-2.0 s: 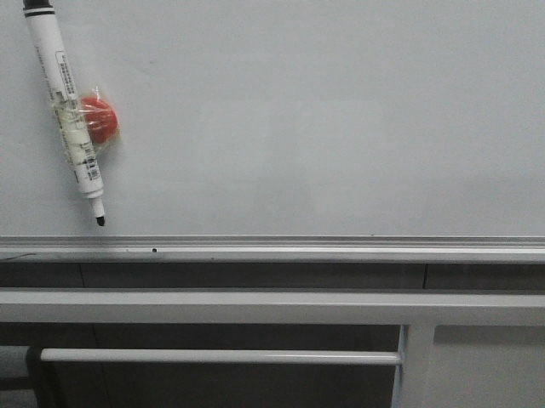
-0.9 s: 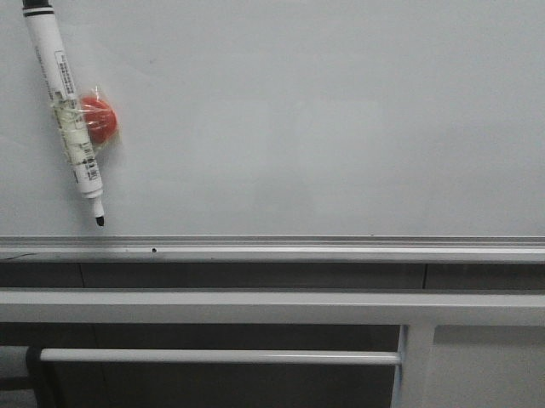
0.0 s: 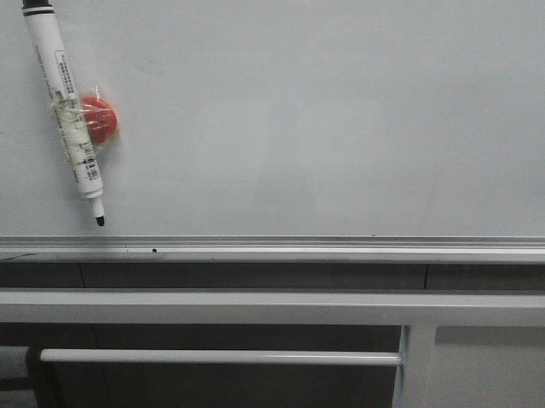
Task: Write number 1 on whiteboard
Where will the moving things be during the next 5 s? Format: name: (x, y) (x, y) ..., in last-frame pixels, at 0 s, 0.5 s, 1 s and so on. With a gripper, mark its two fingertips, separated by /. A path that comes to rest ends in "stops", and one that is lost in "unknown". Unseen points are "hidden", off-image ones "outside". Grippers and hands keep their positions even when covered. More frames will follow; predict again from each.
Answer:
left gripper: outside outside outside outside outside outside outside (58, 150)/(38, 145) (83, 158)/(64, 154) (97, 175)/(80, 170) (106, 180)/(86, 174)

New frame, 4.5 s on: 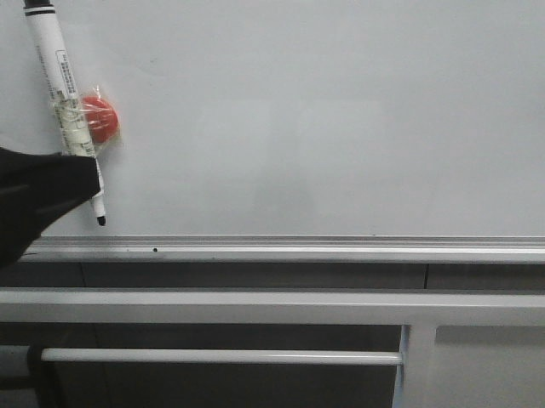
white marker with taped red magnet: (71, 110) (71, 110) (71, 110) (71, 110) (63, 105) (109, 177) (198, 189) (167, 170) (132, 195) (133, 201) (133, 202)
left gripper: (97, 175)/(80, 170) (106, 180)/(86, 174) (114, 184)/(92, 178) (118, 167)/(94, 163) (112, 173)/(95, 167) (138, 267)/(119, 251) (198, 278)/(182, 253) (156, 262)/(140, 233) (114, 285)/(97, 250) stops
right gripper: outside outside outside outside outside outside outside (359, 104)/(370, 87) (311, 141)/(324, 125) (156, 156)/(174, 145) (96, 180)/(123, 167)

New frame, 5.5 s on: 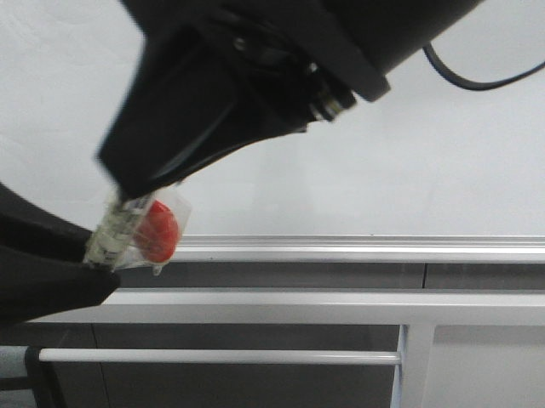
white marker with taped red magnet: (132, 202) (126, 167) (211, 121) (356, 68) (439, 105) (485, 29) (468, 3) (441, 31) (413, 116) (395, 186) (343, 188)
left gripper: (113, 284)/(97, 247) (99, 220)/(55, 135) outside outside outside outside outside outside outside outside outside
right gripper: (114, 177)/(135, 168) (124, 126)/(145, 120) (235, 77)/(250, 70) (413, 28)/(421, 20) (512, 68)/(520, 57) (543, 3)/(543, 0) outside outside (433, 108)/(441, 99) (435, 158)/(447, 146) (377, 154)/(390, 143)

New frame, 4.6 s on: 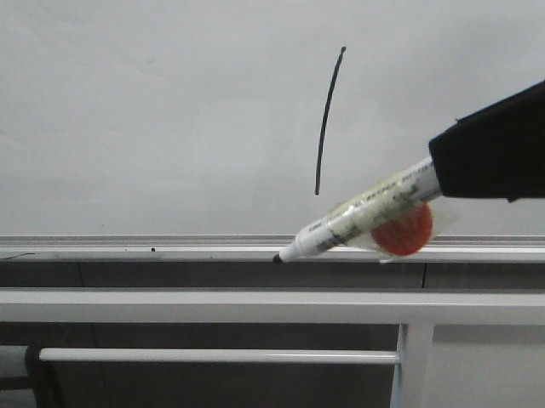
white marker with taped red magnet: (392, 200) (330, 185) (269, 170) (264, 156) (247, 123) (225, 111) (228, 112) (229, 106) (198, 89) (147, 64) (84, 67)
left gripper: outside outside (141, 222)/(112, 122) (204, 208)/(171, 113) (204, 191)/(169, 100) (202, 187)/(170, 102) (198, 172)/(175, 115) (196, 163)/(180, 123) (173, 149)/(158, 121) (135, 131)/(119, 111) (90, 141)/(73, 128)
right gripper: (436, 171)/(448, 158) (363, 149)/(376, 140) (290, 127)/(304, 122) (284, 110)/(299, 105) (268, 71)/(283, 68) (247, 58)/(262, 54) (247, 64)/(262, 59) (248, 59)/(262, 54) outside outside outside

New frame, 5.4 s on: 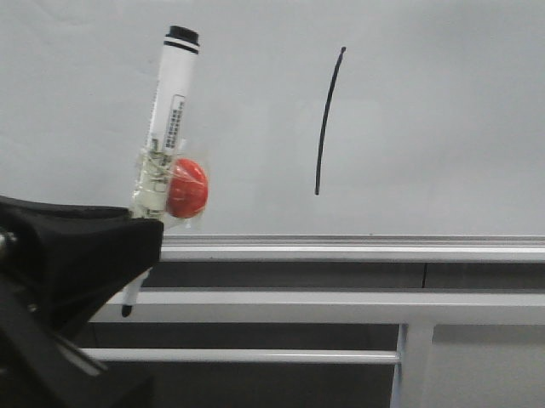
white marker with taped red magnet: (159, 170) (155, 138) (137, 118) (122, 100) (120, 90) (97, 114) (103, 132) (119, 128) (127, 121) stops
left gripper: (159, 241)/(141, 225) (161, 197)/(145, 190) (149, 175)/(132, 168) (140, 157)/(122, 150) (145, 150)/(126, 144) (127, 166)/(108, 163) (134, 179)/(114, 176) (148, 172)/(125, 168) (147, 184)/(117, 133) (156, 202)/(107, 166) (91, 230)/(57, 216)

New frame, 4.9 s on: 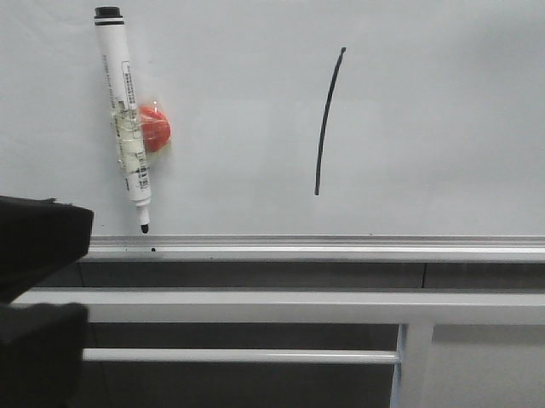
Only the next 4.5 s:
left gripper: (90, 233)/(55, 218) (95, 216)/(65, 203) (125, 180)/(98, 169) (147, 137)/(121, 125) (153, 68)/(126, 58) outside outside outside outside outside

